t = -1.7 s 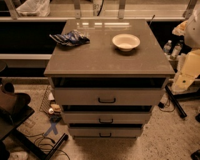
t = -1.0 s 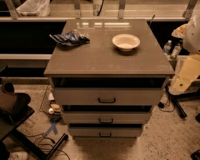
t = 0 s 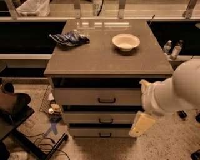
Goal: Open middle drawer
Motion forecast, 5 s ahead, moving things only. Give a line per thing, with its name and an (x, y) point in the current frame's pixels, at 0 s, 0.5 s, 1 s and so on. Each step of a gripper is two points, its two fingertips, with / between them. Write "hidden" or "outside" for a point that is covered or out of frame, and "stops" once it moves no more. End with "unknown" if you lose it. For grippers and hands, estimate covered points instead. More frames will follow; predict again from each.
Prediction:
robot gripper: (141, 82)/(132, 135) (131, 84)/(120, 130) (128, 83)/(116, 127) (129, 83)/(117, 126) (131, 93)/(121, 133) (132, 101)/(125, 139) (131, 105)/(127, 142) (130, 108)/(128, 144) (129, 108)/(128, 141) (128, 108)/(128, 137) (127, 108)/(128, 133)

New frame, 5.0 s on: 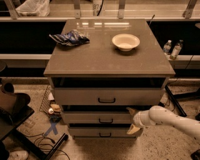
gray drawer with black handle: (106, 116) (106, 117) (106, 118) (106, 119) (106, 120) (106, 123) stops
robot gripper: (127, 108)/(128, 133) (126, 111)/(127, 127) (125, 114)/(126, 121) (126, 115)/(126, 122) (127, 118)/(127, 126) (134, 125)/(134, 131) (134, 125)/(134, 131) (136, 128)/(137, 133) (145, 136)/(145, 142) (148, 140)/(148, 146) (140, 132)/(140, 139)

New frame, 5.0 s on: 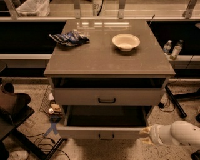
robot gripper: (140, 132)/(140, 139) (138, 123)/(141, 145) (137, 113)/(142, 150) (133, 114)/(139, 149) (132, 115)/(138, 150) (130, 121)/(134, 148) (131, 125)/(134, 144) (134, 128)/(135, 140) (134, 130)/(135, 140) stops

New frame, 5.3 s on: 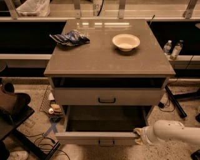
robot gripper: (134, 130)/(135, 140) (134, 130)/(135, 140) (134, 130)/(135, 140) (134, 128)/(137, 145) (136, 123)/(142, 159) (138, 125)/(144, 159) (143, 133)/(150, 159) (152, 152)/(154, 159) (154, 156)/(155, 159) (148, 149)/(148, 154) (139, 136)/(140, 141)

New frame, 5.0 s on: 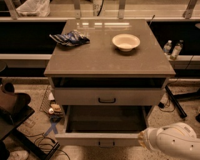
gray drawer with black handle: (107, 127) (107, 127) (107, 127) (107, 127) (107, 127) (107, 128) (107, 131) (107, 133) (107, 134) stops
robot gripper: (139, 136)/(140, 141) (128, 124)/(129, 128) (119, 115)/(120, 119) (115, 117)/(116, 121) (116, 123)/(117, 127) (118, 130)/(119, 134) (121, 136)/(122, 140) (124, 139)/(125, 143) (127, 142)/(129, 146) (129, 143)/(131, 149) (128, 138)/(130, 148)

